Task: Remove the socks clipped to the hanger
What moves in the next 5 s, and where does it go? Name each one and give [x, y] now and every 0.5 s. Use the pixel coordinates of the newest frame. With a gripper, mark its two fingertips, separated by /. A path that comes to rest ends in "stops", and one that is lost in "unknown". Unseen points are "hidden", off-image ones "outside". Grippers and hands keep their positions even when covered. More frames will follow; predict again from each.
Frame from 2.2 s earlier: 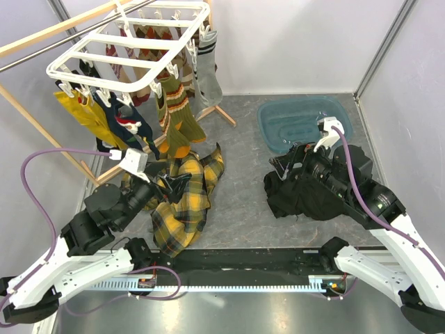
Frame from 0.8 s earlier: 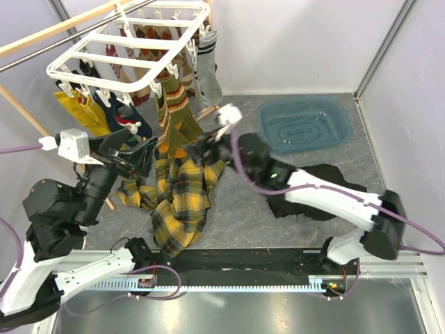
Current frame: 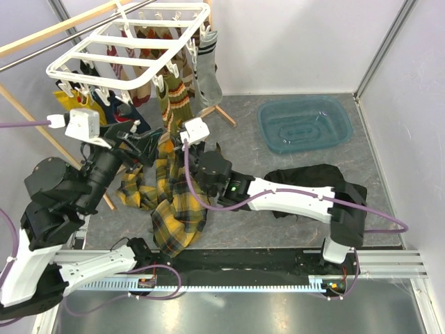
olive striped sock: [168, 125] [172, 135] [179, 135] [185, 133] [183, 137] [183, 135] [185, 134] [185, 135] [186, 135] [187, 137] [190, 150]
robot's left gripper: [136, 121]/[163, 127] [153, 103]/[182, 109] [148, 99]/[178, 104] [138, 93]/[167, 95] [144, 94]/[171, 96] [151, 92]/[177, 93] [152, 82]/[175, 82] [154, 88]/[178, 86] [158, 83]/[174, 81] [162, 77]/[170, 76] [165, 77]/[168, 76]
robot's right gripper: [172, 135]/[172, 135] [174, 139]/[174, 139] [185, 146]/[185, 146] [189, 138]/[189, 138] [190, 140]/[190, 140] [191, 139]/[191, 139] [190, 140]/[190, 140] [191, 143]/[191, 143] stops

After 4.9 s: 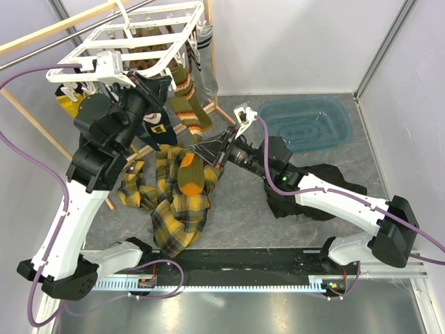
olive striped sock: [189, 143] [197, 160] [237, 144] [297, 114] [298, 127] hidden [300, 130] stops
olive striped sock: [190, 101] [186, 104] [183, 108] [175, 114] [174, 114] [176, 111] [173, 113] [175, 108] [175, 114] [176, 118] [177, 120]
grey sock with black stripes: [200, 78] [200, 79] [200, 81] [197, 87] [196, 88] [197, 86] stops
grey sock with black stripes: [207, 63] [207, 65] [209, 66] [209, 78] [210, 76] [209, 73] [208, 75] [210, 72] stops
robot's left gripper: [165, 76]/[168, 76] [159, 83]/[171, 81] [162, 109]/[182, 112] [159, 137]/[180, 145] [141, 147]/[165, 151] [154, 159]/[176, 163] [153, 160]/[175, 165] [153, 160]/[175, 165] [153, 159]/[175, 164] [160, 147]/[181, 151] [180, 140]/[181, 140]
robot's right gripper: [191, 145]/[191, 145] [195, 146]/[195, 146] [242, 121]/[242, 121] [304, 92]/[304, 92] [297, 104]/[307, 107] [232, 95]/[243, 88] [179, 120]/[189, 107] [168, 116]/[180, 103] [170, 116]/[170, 116] [168, 123]/[168, 123] [165, 125]/[165, 125]

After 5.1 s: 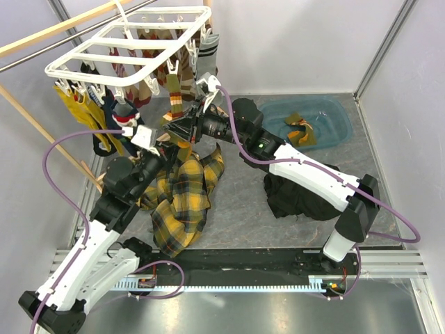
olive striped sock: [177, 120] [178, 121] [177, 124] [179, 125] [179, 125] [182, 142] [186, 171] [186, 164] [189, 163] [196, 168] [201, 170]
robot's left gripper: [181, 140]/[181, 140] [179, 144]/[179, 144] [183, 148]/[183, 148] [185, 150]/[185, 150] [185, 150]/[185, 150] [184, 150]/[184, 150] [184, 150]/[184, 150] [184, 151]/[184, 151] [187, 153]/[187, 153] [195, 161]/[195, 161] [199, 164]/[199, 164]
robot's right gripper: [165, 124]/[166, 124] [172, 112]/[184, 106] [178, 63]/[197, 60] [167, 79]/[187, 72] [165, 72]/[179, 68] [171, 62]/[174, 62] [167, 65]/[177, 62] [193, 112]/[211, 101] [199, 159]/[210, 140] [206, 166]/[215, 144] [202, 178]/[206, 159]

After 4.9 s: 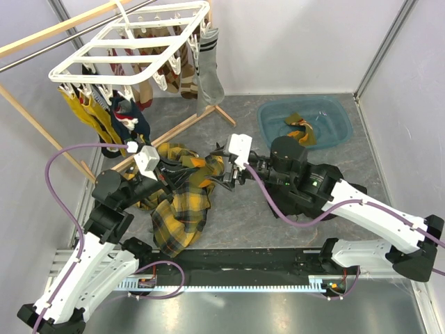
olive striped sock: [202, 170] [199, 170] [203, 168] [224, 131] [281, 101] [286, 120] [286, 123] stops
grey sock with black stripes: [200, 82] [199, 83] [199, 83] [199, 83] [199, 83] [199, 83] [199, 83] [199, 83] [198, 83] [194, 100] [183, 109]
robot's left gripper: [199, 164]/[199, 164] [199, 163]/[199, 163] [196, 159]/[199, 163] [190, 151]/[203, 168] [184, 146]/[202, 164] [179, 144]/[199, 160] [176, 143]/[196, 158] [175, 143]/[196, 158] [175, 143]/[195, 158] [173, 142]/[194, 154] [170, 142]/[191, 152]
robot's right gripper: [205, 176]/[210, 154] [199, 166]/[199, 164] [204, 158]/[204, 158] [233, 121]/[233, 121] [290, 96]/[290, 96] [297, 111]/[305, 112] [255, 91]/[268, 89] [207, 105]/[223, 95] [195, 95]/[200, 92] [195, 97]/[195, 97] [181, 106]/[181, 106]

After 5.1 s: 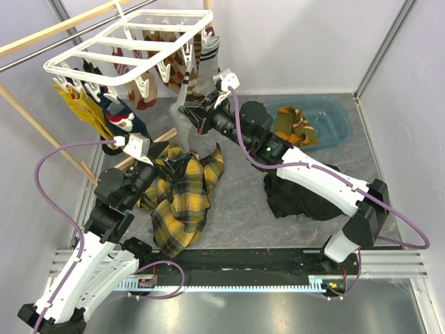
grey sock with black stripes: [181, 110] [178, 113] [180, 110] [181, 115] [181, 115] [182, 119] [183, 145] [184, 145] [192, 153] [204, 159] [222, 130]
grey sock with black stripes: [208, 72] [206, 76] [208, 75] [208, 82] hidden hidden hidden hidden [208, 82] [207, 81] [209, 78]
robot's left gripper: [169, 141]/[191, 152] [172, 126]/[191, 134] [180, 132]/[180, 132] [184, 135]/[184, 135] [183, 136]/[183, 136] [184, 137]/[184, 137] [183, 137]/[183, 137] [183, 138]/[183, 138] [194, 147]/[194, 147] [206, 157]/[206, 157] [190, 139]/[206, 158]
robot's right gripper: [181, 107]/[181, 107] [175, 108]/[175, 108] [178, 108]/[183, 106] [190, 66]/[205, 65] [172, 70]/[192, 65] [171, 59]/[187, 56] [179, 56]/[179, 56] [184, 90]/[201, 83] [219, 148]/[235, 123] [210, 175]/[213, 155] [223, 134]/[223, 134]

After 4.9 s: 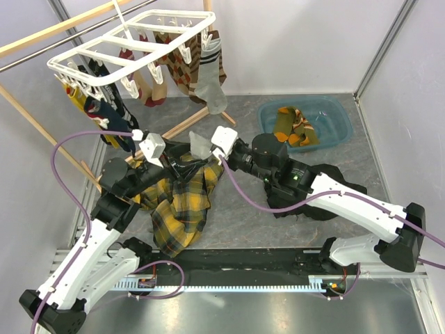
grey sock with black stripes: [202, 148] [266, 95] [294, 102] [288, 125] stops
grey sock with black stripes: [210, 77] [207, 79] [209, 77] [209, 77] [207, 78] [208, 75] [209, 76] [210, 79] [207, 89] [197, 97] [196, 96]
robot's left gripper: [196, 144]/[207, 159] [179, 133]/[200, 150] [175, 132]/[197, 147] [176, 132]/[198, 147] [176, 132]/[198, 147] [177, 132]/[198, 148] [179, 133]/[199, 150] [179, 133]/[200, 149] [176, 132]/[198, 146] [175, 131]/[197, 143] [191, 135]/[191, 135]
robot's right gripper: [213, 145]/[213, 145] [286, 100]/[286, 100] [298, 114]/[305, 114] [278, 99]/[294, 98] [217, 105]/[233, 94] [204, 100]/[217, 85] [205, 96]/[213, 87] [208, 98]/[208, 98] [202, 106]/[202, 106] [190, 120]/[190, 120] [186, 122]/[187, 121]

